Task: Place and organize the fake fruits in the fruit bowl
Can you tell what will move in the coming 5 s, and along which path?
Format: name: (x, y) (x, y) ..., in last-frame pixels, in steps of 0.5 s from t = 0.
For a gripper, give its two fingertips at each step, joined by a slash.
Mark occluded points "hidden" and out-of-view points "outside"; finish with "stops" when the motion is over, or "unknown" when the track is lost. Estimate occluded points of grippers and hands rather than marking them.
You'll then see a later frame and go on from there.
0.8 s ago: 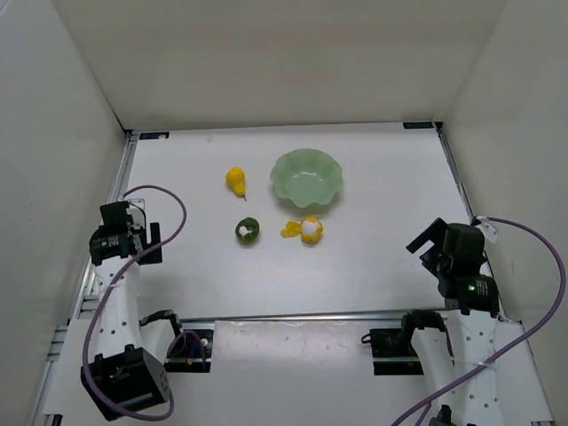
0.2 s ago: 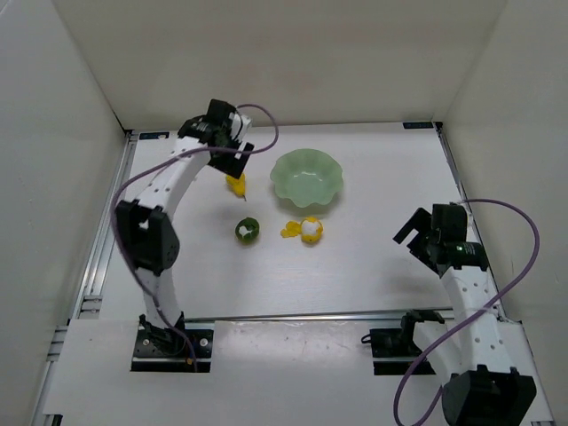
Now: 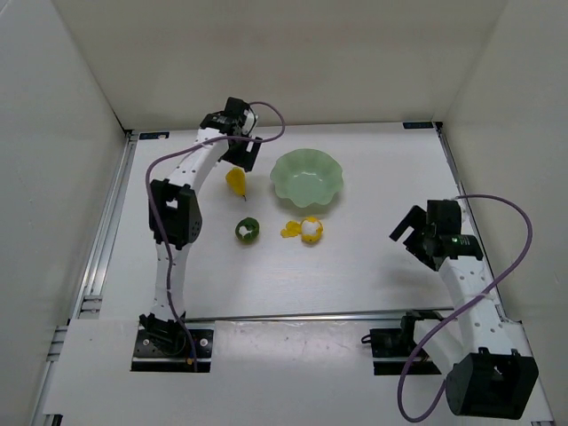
yellow pear: (236, 181) (236, 181) (262, 169) (292, 174) (308, 174) (303, 179) (303, 179) (296, 174) stops
partly peeled yellow citrus fruit: (305, 229) (305, 229) (305, 229) (305, 229) (306, 229) (307, 231) (316, 182) (313, 175) stops
green lime with white patch: (248, 230) (248, 230) (248, 230) (248, 230) (248, 230) (248, 230) (248, 230) (248, 230) (248, 231) (256, 209) (300, 163)
robot's left gripper: (221, 161)/(246, 170) (228, 181)/(247, 187) (237, 169)/(253, 177) (294, 153)/(314, 172) (241, 141)/(267, 158) (184, 187)/(212, 199) (182, 201)/(210, 213) (206, 208)/(231, 225) (240, 217)/(261, 233) (245, 220)/(259, 230) (287, 151)/(308, 167)
robot's right gripper: (394, 237)/(420, 256) (395, 231)/(421, 250) (390, 230)/(417, 247) (350, 235)/(379, 242) (308, 225)/(336, 223) (306, 230)/(319, 229) (315, 189)/(333, 189) (319, 171)/(348, 173) (354, 182)/(387, 189) (364, 186)/(396, 194) (372, 186)/(404, 195)

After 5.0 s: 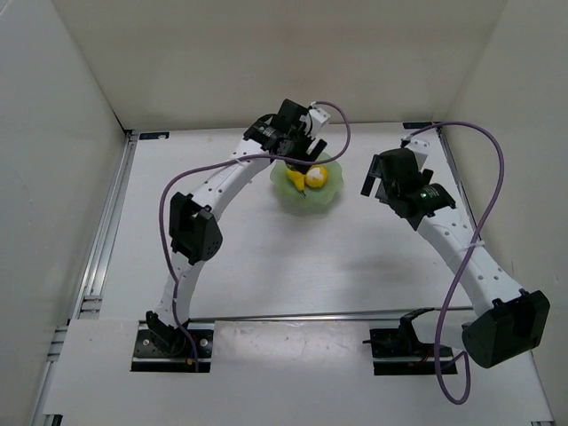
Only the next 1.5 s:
green lime with white patch: (300, 162) (312, 189) stops
robot's left gripper: (287, 151)/(308, 167) (249, 132)/(275, 148) (128, 239)/(160, 242) (111, 260)/(146, 257)
robot's right gripper: (372, 186)/(404, 195) (381, 189)/(413, 201) (396, 217)/(429, 232) (396, 232)/(427, 249)

